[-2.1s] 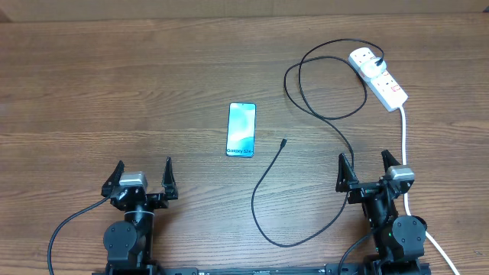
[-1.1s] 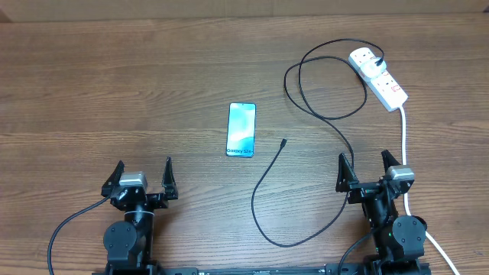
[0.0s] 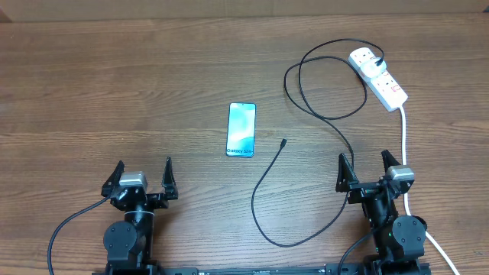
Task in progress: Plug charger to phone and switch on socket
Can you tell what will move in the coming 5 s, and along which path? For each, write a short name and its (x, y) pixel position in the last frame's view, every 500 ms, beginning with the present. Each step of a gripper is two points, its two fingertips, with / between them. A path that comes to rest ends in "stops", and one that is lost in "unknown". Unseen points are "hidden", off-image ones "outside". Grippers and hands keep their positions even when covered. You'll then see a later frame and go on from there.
robot's left gripper: (123, 164)/(165, 161) (128, 163)/(169, 162) (142, 152)/(176, 158) (122, 148)/(161, 162) (106, 125)/(151, 126) (150, 104)/(189, 105) (170, 111)/(218, 110) (198, 112)/(245, 114) (203, 133)/(247, 131) (210, 135)/(252, 135) (224, 129)/(265, 129)

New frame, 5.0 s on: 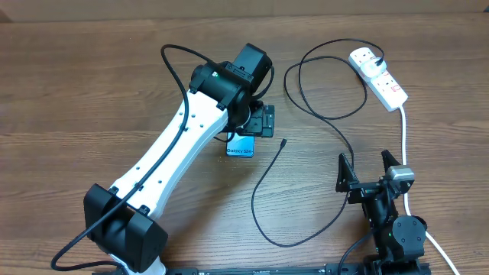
robot's left gripper: (224, 129)/(265, 129) (227, 126)/(266, 125) (227, 131)/(264, 130) (221, 117)/(256, 113) (221, 118)/(256, 117) (222, 120)/(256, 119) (222, 119)/(257, 118) (224, 116)/(258, 116) (224, 116)/(258, 115) (224, 119)/(258, 118) (223, 124)/(257, 124)

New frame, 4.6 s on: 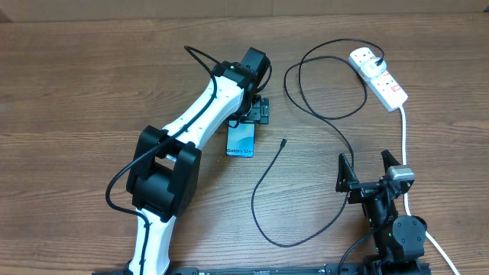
robot's left gripper: (224, 119)/(258, 119) (222, 126)/(256, 127) (223, 125)/(257, 126) (225, 124)/(258, 126) (227, 122)/(260, 124) (228, 123)/(261, 125) (225, 126)/(258, 128) (224, 127)/(257, 129) (219, 129)/(251, 128) (222, 131)/(251, 130) (225, 132)/(250, 131)

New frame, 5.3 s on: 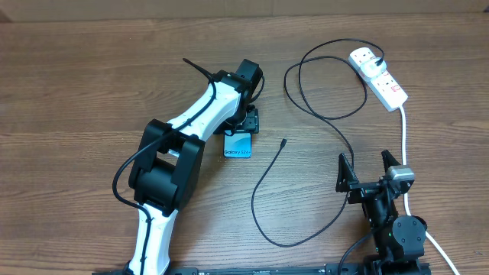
Galaxy phone with blue screen: (238, 131) (237, 135) (245, 134) (248, 119) (246, 99) (244, 80) (244, 76) (244, 76) (244, 76) (247, 79) hidden
robot's left gripper: (225, 132)/(249, 131) (224, 137)/(248, 136) (231, 136)/(256, 134) (251, 128)/(272, 116) (248, 97)/(254, 71) (241, 88)/(243, 60) (242, 88)/(243, 59) (242, 87)/(243, 59) (242, 88)/(243, 59) (243, 92)/(246, 64) (257, 103)/(264, 76)
robot's right gripper: (343, 155)/(383, 152) (343, 155)/(383, 152) (343, 155)/(383, 152) (343, 155)/(383, 152) (343, 155)/(383, 152) (343, 155)/(383, 152) (323, 168)/(345, 156) (327, 161)/(351, 148) (281, 108)/(289, 108) (251, 105)/(289, 106) (252, 91)/(291, 98)

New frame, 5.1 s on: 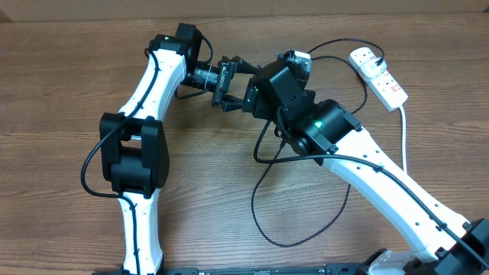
robot's left gripper: (256, 103)/(264, 76) (256, 103)/(264, 76) (256, 103)/(264, 76) (256, 103)/(264, 76) (256, 104)/(264, 76) (256, 104)/(264, 76) (251, 104)/(264, 69) (222, 101)/(237, 81) (175, 112)/(212, 108) (155, 164)/(196, 160) (188, 133)/(211, 109)
robot's right gripper: (255, 89)/(291, 98) (254, 95)/(276, 101) (258, 95)/(271, 98) (261, 95)/(268, 97) (263, 96)/(267, 97) (265, 96)/(265, 96) (269, 96)/(269, 96) (294, 93)/(294, 93) (297, 94)/(297, 94) (292, 93)/(292, 93) (269, 90)/(269, 90)

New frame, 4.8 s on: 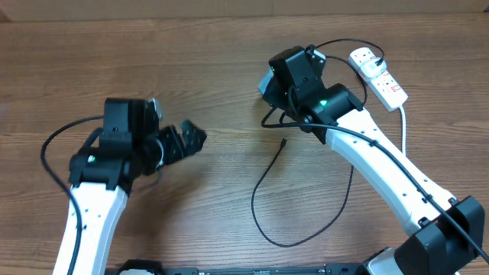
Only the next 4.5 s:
Galaxy phone with blue screen: (274, 86) (250, 93) (225, 105) (221, 105) (219, 105) (219, 106) (219, 105) (222, 105) (223, 115) (225, 125)
robot's left gripper: (169, 154)/(202, 137) (202, 131)/(209, 97) (213, 124)/(208, 91) (218, 117)/(213, 89) (218, 113)/(215, 94) (218, 109)/(216, 98) (217, 105)/(217, 102) (216, 104)/(216, 104) (178, 111)/(178, 110) (211, 121)/(211, 121)
robot's right gripper: (280, 89)/(280, 89) (258, 95)/(258, 95) (237, 106)/(237, 106) (228, 110)/(228, 110) (229, 106)/(229, 106) (227, 107)/(227, 107) (227, 106)/(227, 107) (223, 95)/(230, 118) (250, 97)/(270, 131) (275, 107)/(306, 131)

